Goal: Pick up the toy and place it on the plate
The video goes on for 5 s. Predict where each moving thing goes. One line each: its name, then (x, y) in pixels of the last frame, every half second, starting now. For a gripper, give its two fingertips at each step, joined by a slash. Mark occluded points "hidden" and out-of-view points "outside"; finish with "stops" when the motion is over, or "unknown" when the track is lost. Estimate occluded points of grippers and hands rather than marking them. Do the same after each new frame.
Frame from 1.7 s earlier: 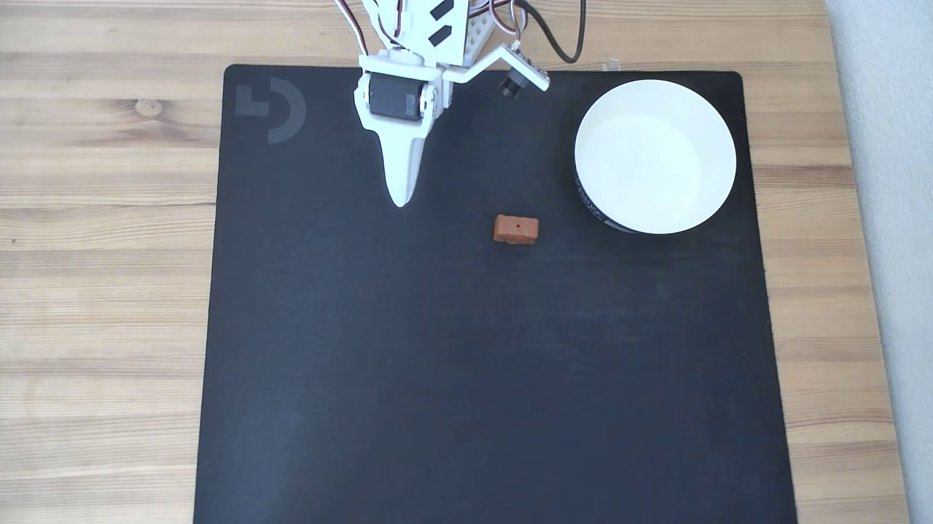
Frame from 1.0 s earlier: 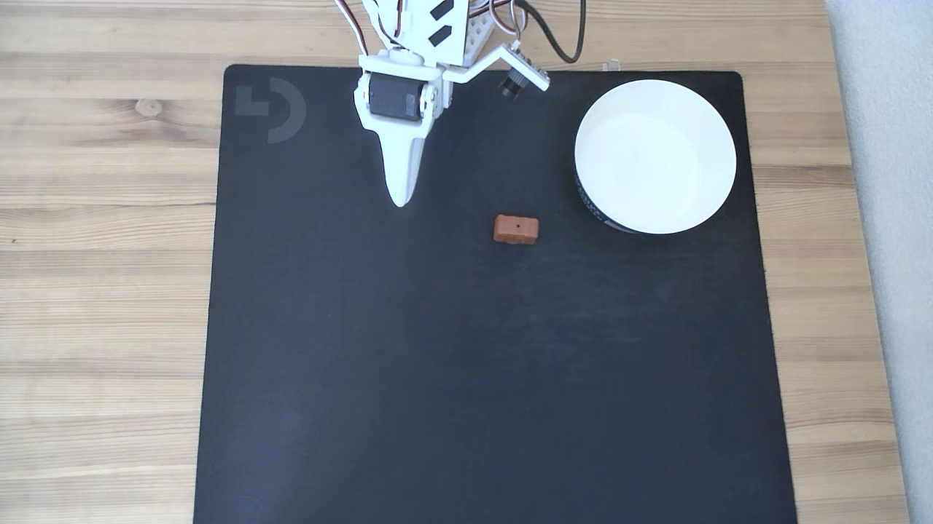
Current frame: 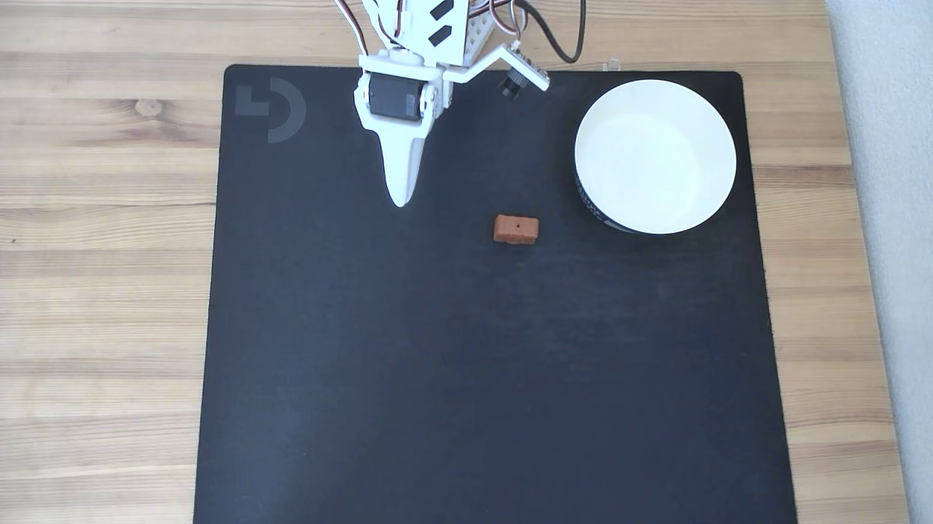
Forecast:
gripper: (402, 208)/(402, 208) (402, 208)/(402, 208) (402, 208)/(402, 208) (402, 208)/(402, 208) (402, 208)/(402, 208) (402, 208)/(402, 208) (402, 208)/(402, 208) (402, 208)/(402, 208) (415, 198)/(415, 198) (494, 220)/(494, 221) (526, 221)/(526, 222)

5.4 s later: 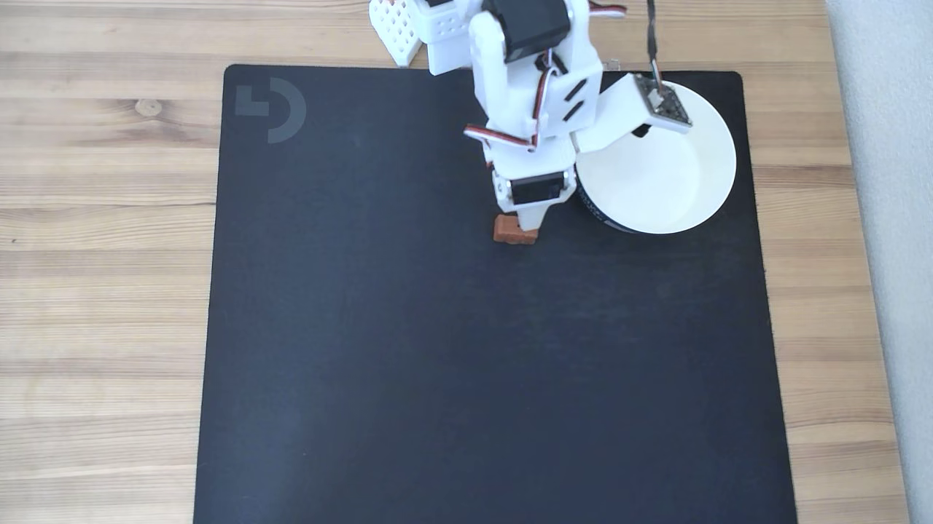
gripper: (528, 220)/(528, 220) (525, 206)/(525, 207) (508, 183)/(506, 223) (506, 181)/(502, 230) (507, 183)/(490, 229) (500, 162)/(482, 209) (495, 162)/(476, 208) (493, 182)/(477, 228) (517, 200)/(506, 248) (513, 210)/(502, 256) (512, 212)/(501, 248)

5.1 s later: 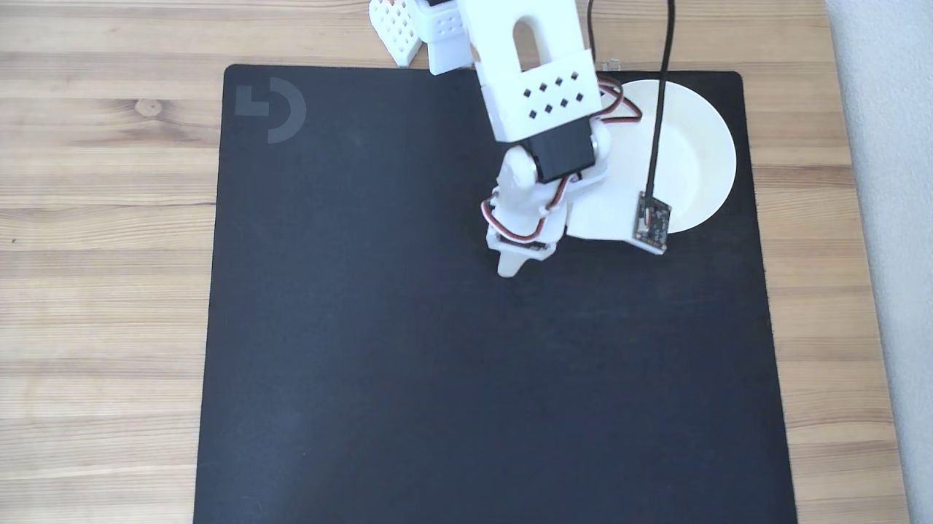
small brown toy block: hidden hidden hidden (596, 196) (646, 153) (643, 145) (622, 189) (631, 186) stops
gripper: (514, 218)/(504, 246) (518, 224)/(516, 229) (547, 221)/(545, 227) (612, 214)/(610, 218) (673, 156)/(672, 161) (680, 132)/(677, 138) (683, 129)/(669, 160) (625, 170)/(624, 170) (460, 225)/(459, 225) (405, 209)/(404, 209) (410, 206)/(410, 207)

